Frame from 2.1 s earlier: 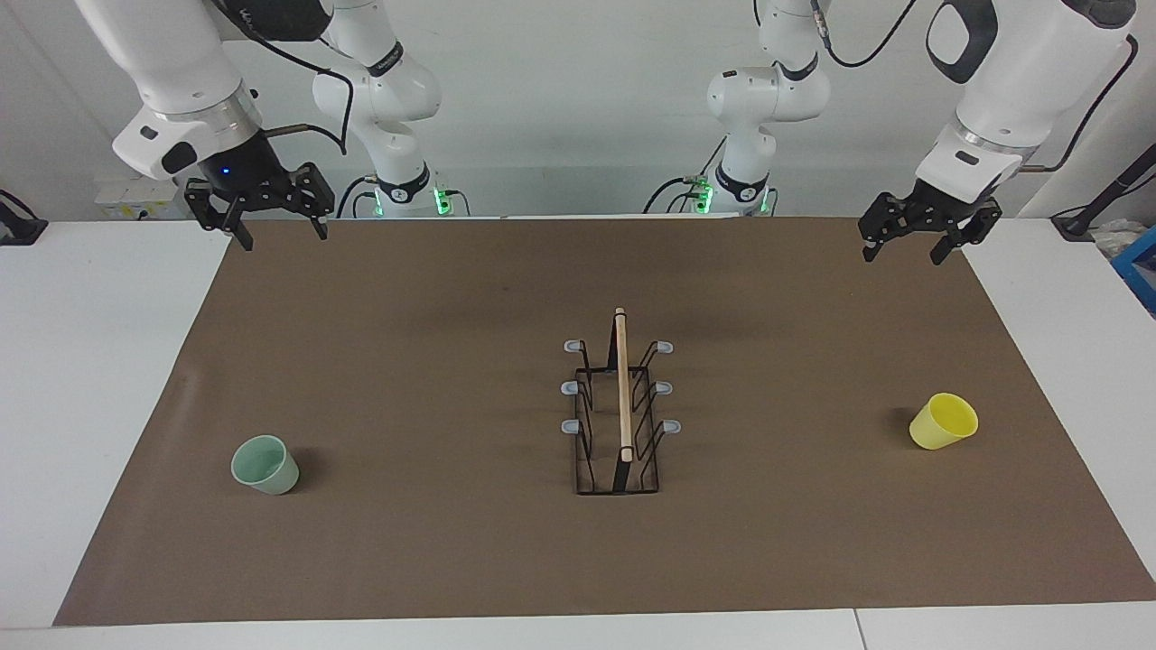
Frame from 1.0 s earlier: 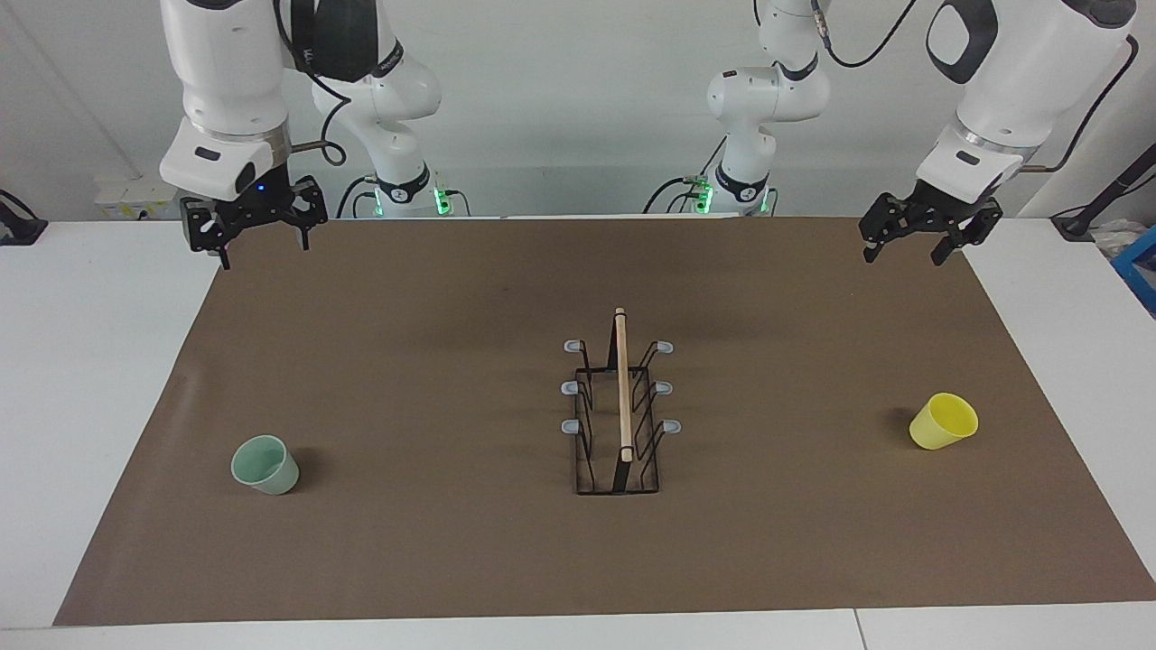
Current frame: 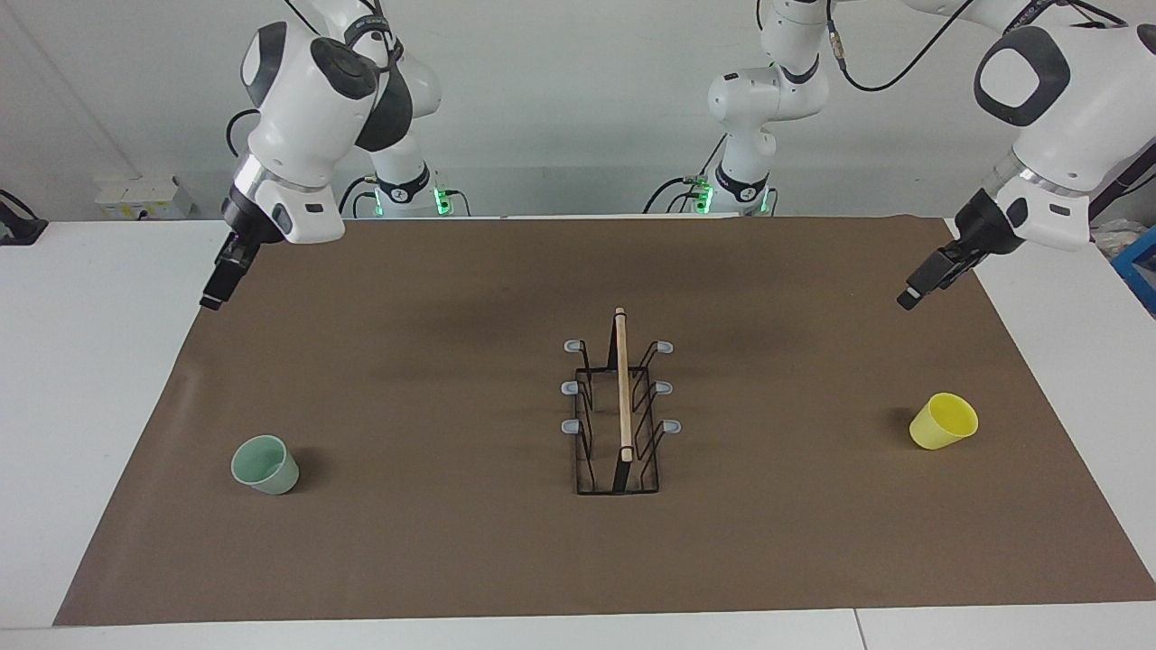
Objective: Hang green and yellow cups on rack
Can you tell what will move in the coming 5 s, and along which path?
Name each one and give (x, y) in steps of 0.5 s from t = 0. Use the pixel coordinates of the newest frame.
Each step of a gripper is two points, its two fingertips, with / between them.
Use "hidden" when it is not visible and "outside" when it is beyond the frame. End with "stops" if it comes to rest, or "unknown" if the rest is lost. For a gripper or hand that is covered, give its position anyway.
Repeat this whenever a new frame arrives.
green cup: (266, 466) (266, 466) (266, 466) (266, 466) (266, 466) (264, 465) (258, 463) (253, 461) (253, 458) (263, 447) (276, 433)
robot's left gripper: (907, 302)/(940, 284) (965, 354)/(968, 320) (1013, 417)/(997, 373) (1036, 447)/(1004, 402) (1014, 439)/(973, 398) (987, 427)/(944, 389) (974, 439)/(925, 407) (967, 448)/(917, 416) (960, 456)/(910, 424) (944, 468)/(912, 442) (974, 452)/(943, 427)
robot's right gripper: (206, 302)/(229, 259) (273, 377)/(268, 330) (289, 429)/(280, 383) (314, 459)/(302, 417) (307, 475)/(294, 436) (306, 480)/(290, 443) (271, 486)/(253, 451) (258, 486)/(245, 461) (264, 485)/(251, 459) (251, 480)/(250, 454) (267, 461)/(288, 436)

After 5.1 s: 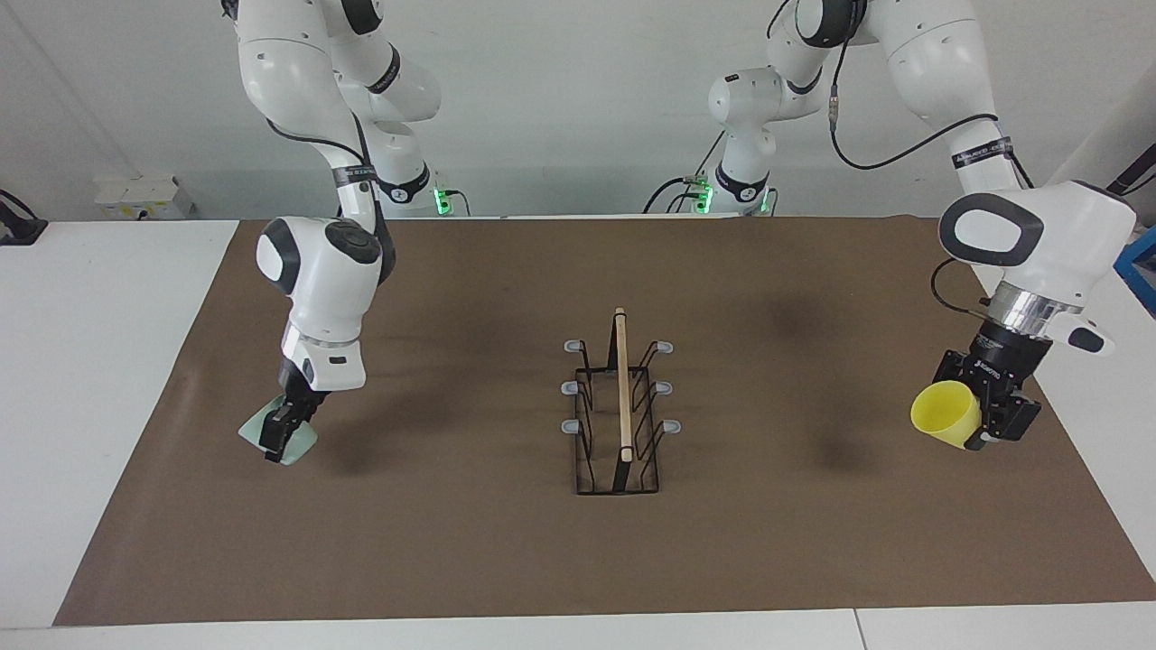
green cup: (278, 432) (291, 413) (318, 405) (352, 387) (384, 339) (409, 331) (401, 310) (439, 285) (514, 284) (536, 294) (559, 304)
yellow cup: (950, 412) (889, 375) (854, 365) (801, 362) (728, 356) (690, 345) (666, 344) (654, 360) stops
robot's left gripper: (973, 448)/(943, 423) (905, 408)/(897, 384) (833, 396)/(843, 373) (767, 390)/(789, 372) (727, 382)/(751, 365) (685, 369)/(712, 355) (663, 362)/(695, 348) (670, 362)/(712, 345) (729, 378)/(775, 358) (765, 380)/(817, 363) (827, 335)/(887, 330)
robot's right gripper: (273, 457)/(296, 432) (269, 433)/(308, 408) (319, 421)/(365, 395) (333, 389)/(377, 361) (375, 365)/(419, 331) (407, 366)/(448, 323) (409, 341)/(441, 296) (440, 311)/(467, 267) (521, 310)/(543, 270) (557, 320)/(576, 285) (562, 336)/(582, 302)

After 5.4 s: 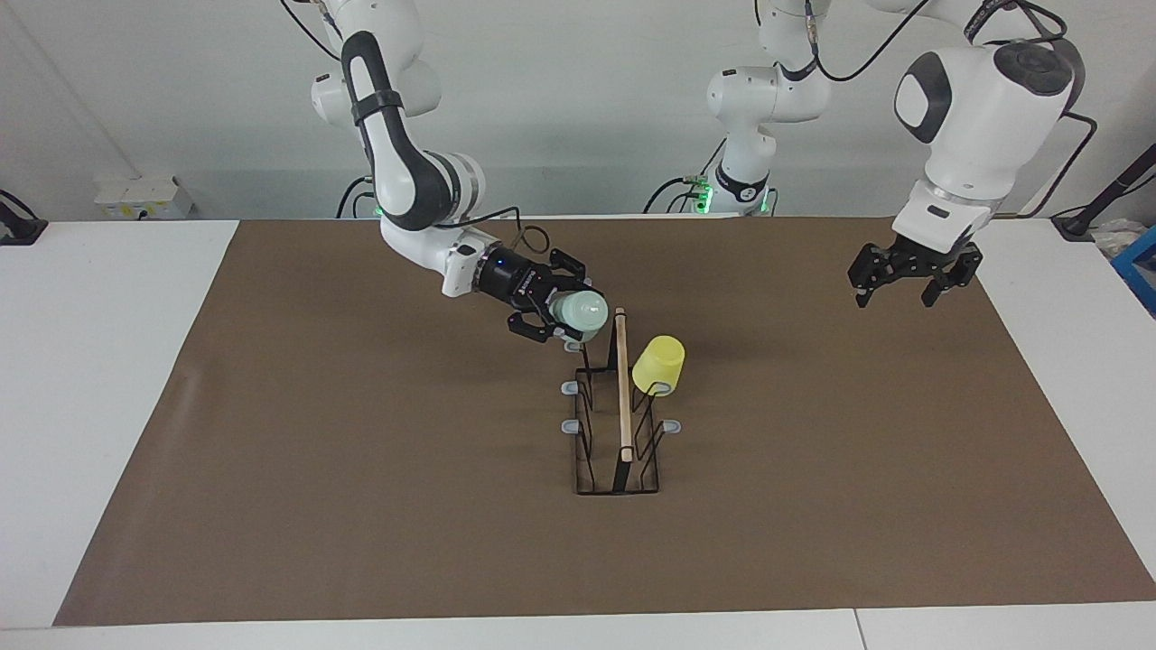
green cup: (578, 312) (587, 345) (585, 355) (585, 356) (575, 364) stops
robot's left gripper: (870, 294)/(931, 295) (886, 274)/(948, 276) (878, 255)/(941, 259) stops
robot's right gripper: (586, 337)/(605, 303) (592, 367)/(611, 334) (590, 376)/(608, 344) (589, 377)/(607, 346) (564, 393)/(594, 353) (576, 355)/(609, 314) (545, 338)/(579, 302) (438, 332)/(458, 294) (374, 305)/(389, 258) (363, 304)/(379, 256) (337, 292)/(375, 247)

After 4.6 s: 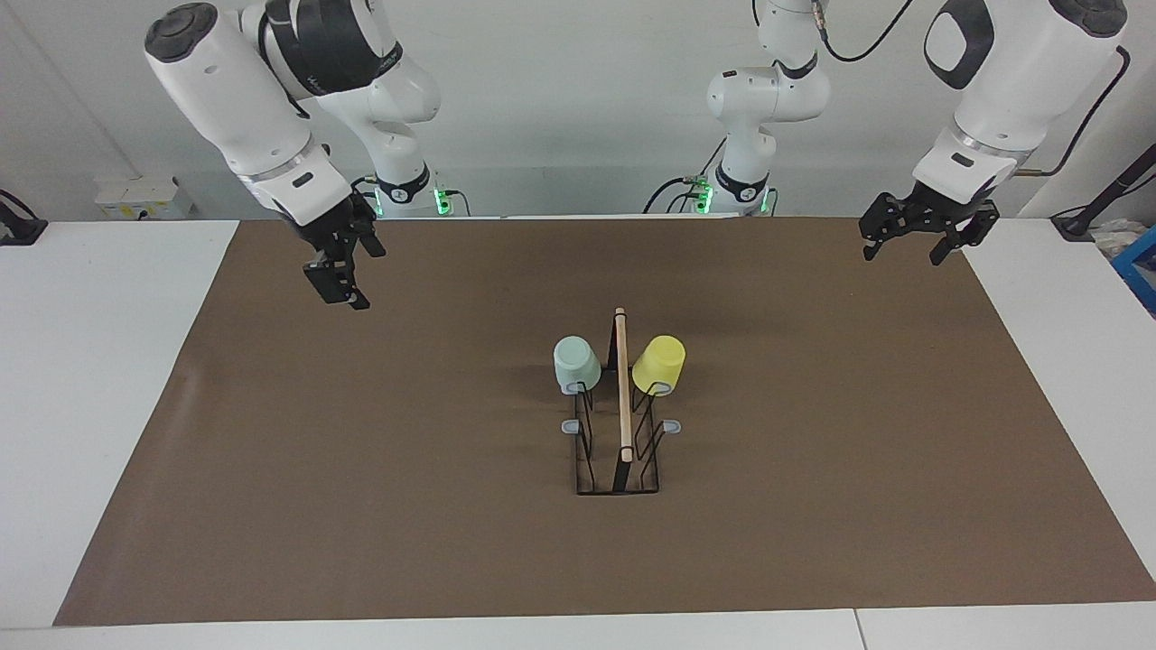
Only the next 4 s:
robot's right gripper: (360, 302)/(379, 254) (332, 292)/(374, 249) (286, 294)/(343, 260) (308, 284)/(372, 265) (298, 279)/(364, 267) (294, 279)/(360, 270) (289, 278)/(356, 269) (281, 274)/(347, 268) (250, 275)/(317, 272)

